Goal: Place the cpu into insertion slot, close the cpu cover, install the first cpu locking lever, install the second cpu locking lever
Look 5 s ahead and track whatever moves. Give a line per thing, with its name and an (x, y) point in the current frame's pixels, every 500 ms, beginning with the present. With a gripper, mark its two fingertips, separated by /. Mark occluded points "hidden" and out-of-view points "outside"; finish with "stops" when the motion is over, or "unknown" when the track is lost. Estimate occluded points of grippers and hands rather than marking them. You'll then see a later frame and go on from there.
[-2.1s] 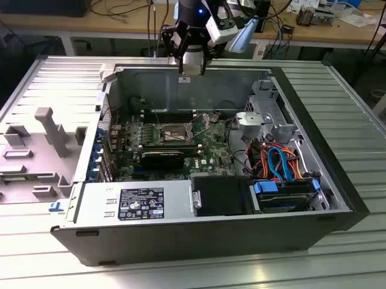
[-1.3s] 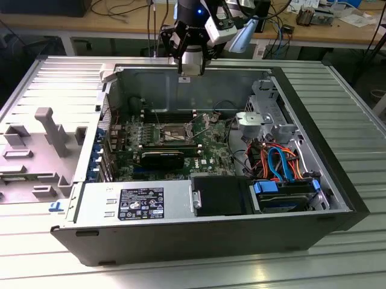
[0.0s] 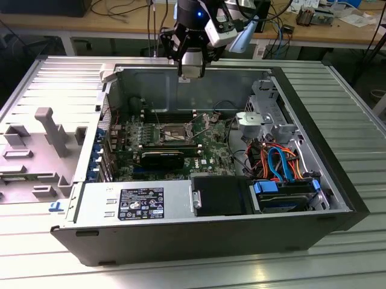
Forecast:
silver CPU chip: (191, 72) (191, 73) (191, 73) (191, 74) (191, 75) (191, 76) (191, 77) (191, 78) stops
gripper: (200, 75)/(181, 74) (200, 76)/(181, 75) (200, 76)/(181, 76) (200, 77)/(181, 76) (200, 78)/(181, 77) (200, 79)/(181, 78) (200, 80)/(181, 79) (200, 81)/(181, 81) stops

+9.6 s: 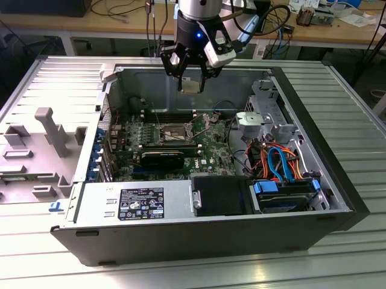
silver CPU chip: (191, 87) (191, 88) (191, 88) (191, 89) (191, 93) (191, 94) (190, 95) (190, 96) stops
gripper: (200, 90)/(181, 89) (200, 90)/(181, 89) (200, 90)/(181, 90) (200, 91)/(181, 91) (199, 95)/(181, 94) (199, 97)/(181, 96) (199, 97)/(181, 97) (199, 98)/(181, 98) stops

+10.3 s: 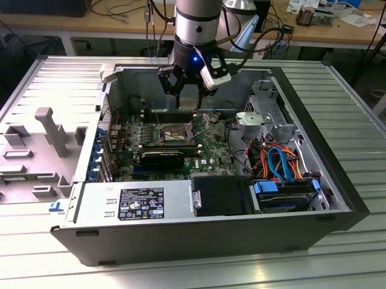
silver CPU chip: (188, 104) (188, 104) (188, 105) (188, 105) (188, 107) (189, 108) (189, 110) stops
gripper: (197, 106)/(179, 105) (197, 106)/(179, 106) (197, 106)/(179, 106) (197, 108)/(179, 108) (198, 111)/(179, 111) (198, 112)/(180, 112) stops

